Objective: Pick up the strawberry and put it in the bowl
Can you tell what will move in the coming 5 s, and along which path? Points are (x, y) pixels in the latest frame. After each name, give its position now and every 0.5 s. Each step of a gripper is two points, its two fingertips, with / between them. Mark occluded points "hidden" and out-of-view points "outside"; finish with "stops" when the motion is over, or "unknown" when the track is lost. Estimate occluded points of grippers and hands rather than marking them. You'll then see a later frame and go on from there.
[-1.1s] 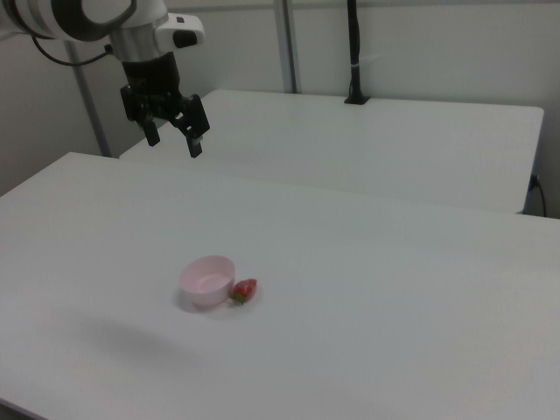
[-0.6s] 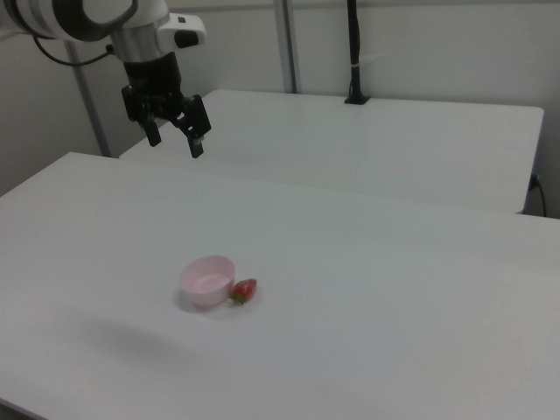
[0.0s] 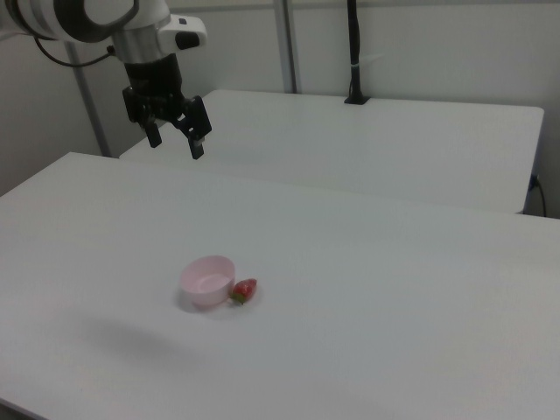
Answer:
red strawberry: (244, 290) (244, 290) (244, 290) (244, 290) (244, 290) (244, 290) (244, 292) (243, 293) (242, 268) (204, 242) (205, 266)
gripper: (199, 156)/(160, 146) (221, 183)/(185, 170) (267, 241)/(235, 226) (267, 273)/(253, 264) (274, 291)/(253, 273) (265, 292)/(244, 275) (260, 300)/(239, 283) (255, 301)/(242, 291) (256, 281)/(245, 273) (214, 247)/(201, 240) (210, 263)/(195, 257)

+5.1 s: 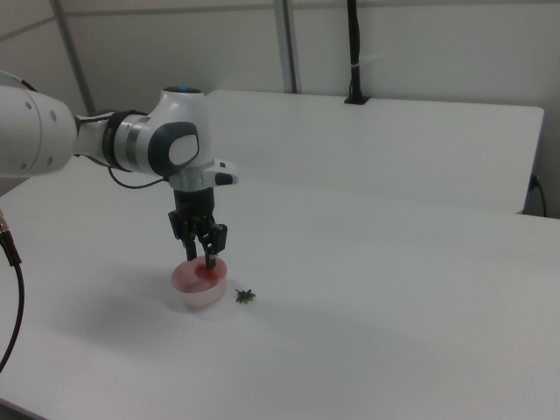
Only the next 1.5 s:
red strawberry: (206, 272) (209, 276) (212, 280) (214, 283)
gripper: (211, 267)/(195, 260) (216, 266)/(190, 255) (206, 214)/(175, 203) (183, 175)/(151, 165)

